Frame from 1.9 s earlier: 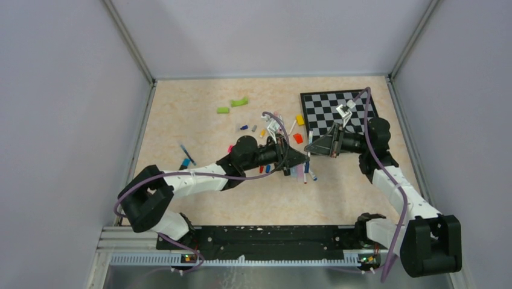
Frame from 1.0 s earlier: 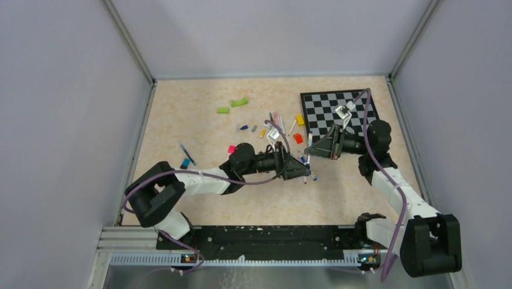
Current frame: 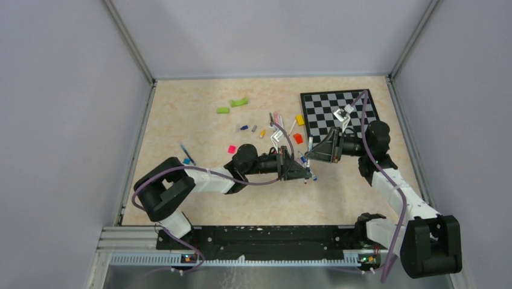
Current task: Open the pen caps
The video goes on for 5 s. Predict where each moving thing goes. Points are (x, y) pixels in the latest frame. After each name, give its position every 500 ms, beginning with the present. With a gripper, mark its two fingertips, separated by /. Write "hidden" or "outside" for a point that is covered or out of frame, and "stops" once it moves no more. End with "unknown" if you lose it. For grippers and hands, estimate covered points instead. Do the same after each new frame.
white marker pen: (309, 156) (309, 154) (311, 148) (317, 129) (320, 141) (322, 161) (321, 164) (314, 167) stops
dark blue marker cap: (307, 172) (307, 170) (305, 172) (298, 191) (282, 186) hidden (269, 169) hidden hidden (272, 172) (272, 172)
robot's left gripper: (312, 174)/(312, 174) (311, 173)/(311, 173) (311, 169)/(311, 169) (302, 199)/(302, 199) (277, 186)/(277, 186) (252, 176)/(252, 176) (264, 179)/(264, 179) (269, 176)/(269, 176) (274, 167)/(274, 167) stops
robot's right gripper: (304, 154)/(304, 154) (304, 157)/(304, 156) (304, 150)/(304, 150) (309, 125)/(309, 124) (317, 145)/(317, 145) (320, 169)/(321, 169) (317, 165)/(318, 165) (314, 168)/(316, 166) (318, 163)/(321, 160) stops

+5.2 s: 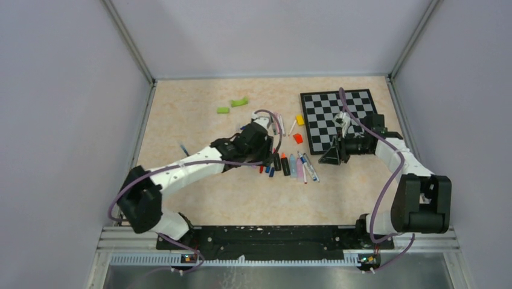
thin blue pen: (187, 154) hidden (187, 154) (187, 154) (188, 154) (194, 152) (212, 148) (255, 151) (283, 148) (295, 148) (297, 157)
clear pen cap: (181, 145) hidden hidden hidden hidden hidden (209, 136) (253, 136) (282, 131) (294, 131) (296, 140)
robot's left gripper: (261, 158)/(271, 160) (200, 151)/(220, 148) (177, 159)/(190, 151) (185, 154)/(187, 153) (185, 154)/(187, 153) (193, 150)/(193, 150) (212, 145)/(212, 145) (258, 149)/(258, 149) (288, 149)/(288, 149) (296, 147)/(296, 147) (277, 137)/(288, 149)
robot's right gripper: (319, 161)/(321, 158) (320, 160)/(322, 157) (319, 161)/(321, 158) (319, 162)/(321, 159) (319, 162)/(321, 159) (319, 162)/(321, 159) (318, 169)/(319, 163) (300, 170)/(299, 162) (289, 166)/(289, 163) (288, 160)/(288, 160) (294, 174)/(294, 173)

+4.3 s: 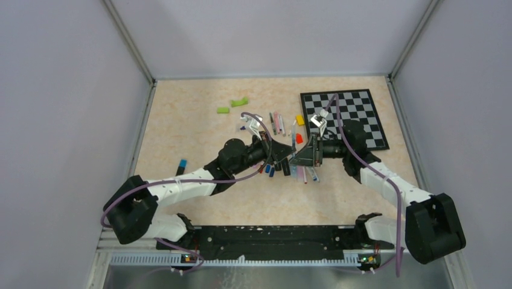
thin blue pen: (294, 145) (296, 154) (299, 163) (302, 170) (302, 172) (309, 171) (326, 162) (325, 166) (320, 169) stops
clear pen cap: (294, 128) (295, 137) (297, 146) (299, 153) (285, 126) (260, 100) (255, 151) (261, 163) (262, 165) (273, 180) hidden
robot's left gripper: (295, 148)/(295, 148) (282, 139)/(294, 147) (289, 147)/(296, 161) (303, 153)/(304, 157) (288, 114)/(288, 114) (260, 99)/(260, 99) (259, 153)/(259, 153) (263, 164)/(263, 164) (263, 164)/(263, 164) (273, 181)/(273, 181) (282, 184)/(282, 184)
robot's right gripper: (288, 162)/(288, 161) (291, 167)/(291, 167) (296, 181)/(296, 180) (297, 182)/(297, 182) (297, 189)/(297, 189) (307, 163)/(307, 163) (326, 171)/(327, 170) (326, 175)/(327, 174) (324, 175)/(326, 173) (324, 170)/(327, 167) (325, 168)/(329, 164)

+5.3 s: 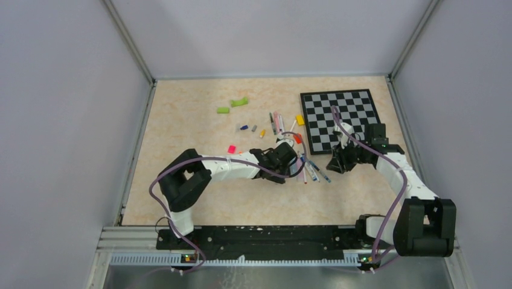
robot's left gripper: (277, 178)/(282, 179) (268, 163)/(276, 166) (194, 156)/(217, 155) (165, 160)/(187, 162) (169, 164)/(186, 168) (174, 167)/(185, 171) (181, 165)/(186, 167) (185, 158)/(189, 158) (182, 160)/(191, 159) (179, 162)/(189, 161) (176, 166)/(191, 161)

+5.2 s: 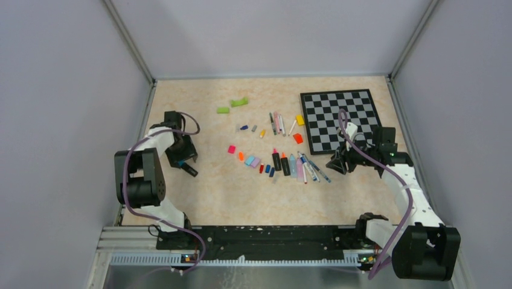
black highlighter with blue tip: (187, 168) (197, 169) (199, 169) (202, 162) (226, 158) (255, 156) (278, 153) (301, 150) (304, 159) (307, 168) (308, 174)
light blue highlighter cap: (180, 163) hidden hidden (202, 148) (224, 147) (254, 145) (278, 142) (302, 139) (304, 148) (306, 157) (306, 164)
robot's left gripper: (181, 167)/(194, 161) (197, 172)/(206, 167) (198, 176)/(205, 172) (199, 172)/(204, 170) (227, 162)/(230, 162) (267, 160)/(269, 161) (302, 157)/(305, 159) (303, 156)/(307, 157) (282, 157)/(297, 171) (291, 158)/(301, 174) (306, 160)/(311, 171)
robot's right gripper: (327, 164)/(331, 159) (327, 164)/(331, 159) (327, 164)/(331, 159) (325, 166)/(329, 160) (320, 169)/(322, 161) (302, 152)/(304, 146) (297, 150)/(301, 145) (298, 149)/(299, 148) (302, 155)/(302, 152) (303, 172)/(302, 169) (303, 175)/(302, 173)

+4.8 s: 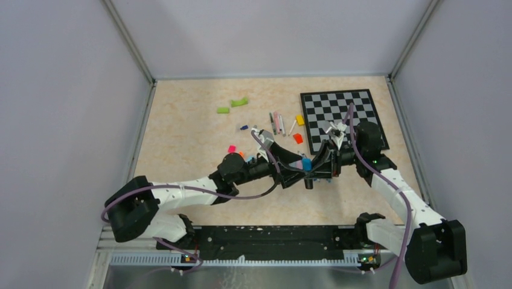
black highlighter with blue tip: (308, 174) (308, 174) (309, 174) (308, 171) (307, 168) (305, 164) (301, 158) (302, 168) (307, 178) (324, 161) (332, 166)
light blue highlighter cap: (306, 164) (306, 164) (306, 164) (305, 161) (304, 158) (301, 154) (297, 147) (274, 106) (246, 79) (243, 125) (248, 162)
robot's left gripper: (303, 158)/(309, 172) (309, 163)/(311, 173) (310, 162)/(311, 172) (313, 166)/(313, 166) (309, 157)/(310, 158) (304, 147)/(304, 148) (299, 140)/(299, 141) (298, 139)/(299, 139) (244, 65)/(245, 66) (250, 127)/(251, 127) (250, 164)/(250, 164)
robot's right gripper: (303, 175)/(302, 172) (304, 176)/(302, 173) (304, 176)/(303, 174) (304, 177)/(303, 174) (302, 172)/(302, 170) (300, 165)/(300, 164) (297, 158)/(297, 157) (296, 157)/(296, 156) (300, 180)/(300, 179) (322, 156)/(323, 155) (330, 170)/(331, 169)

